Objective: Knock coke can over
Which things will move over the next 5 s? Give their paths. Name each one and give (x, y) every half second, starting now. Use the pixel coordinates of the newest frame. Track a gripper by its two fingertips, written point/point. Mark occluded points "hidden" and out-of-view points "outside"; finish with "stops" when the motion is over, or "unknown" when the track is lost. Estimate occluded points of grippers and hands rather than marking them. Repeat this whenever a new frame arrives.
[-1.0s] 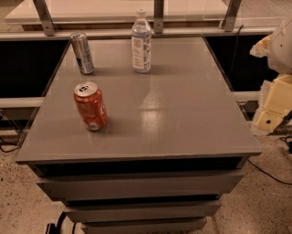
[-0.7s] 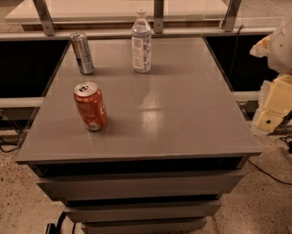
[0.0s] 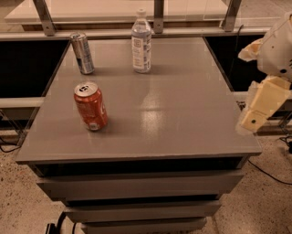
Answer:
red coke can: (91, 106) (91, 106) (91, 106) (91, 106) (91, 106) (91, 106) (91, 106) (90, 105) (88, 102) (97, 97) (106, 91)
robot gripper: (243, 131)/(241, 56) (191, 132)/(198, 62) (146, 137)/(159, 67) (122, 135)/(144, 65) (120, 132)/(145, 62) (108, 130)/(133, 65) (96, 128)/(120, 68) (87, 126)/(108, 76) (78, 117)/(94, 87) (88, 110)/(102, 82) (98, 104)/(111, 77)

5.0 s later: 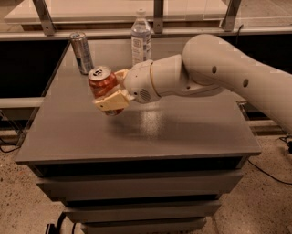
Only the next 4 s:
red coke can: (106, 91) (128, 92) (149, 93) (163, 97) (178, 101) (189, 105) (189, 108) (187, 111) (182, 116)
robot gripper: (98, 104)/(111, 77) (120, 106)/(130, 78) (143, 107)/(149, 80) (158, 112)/(162, 84) (174, 117)/(176, 88) (186, 121)/(186, 92) (187, 124)/(187, 95) (186, 128)/(185, 95) (184, 135)/(182, 91)

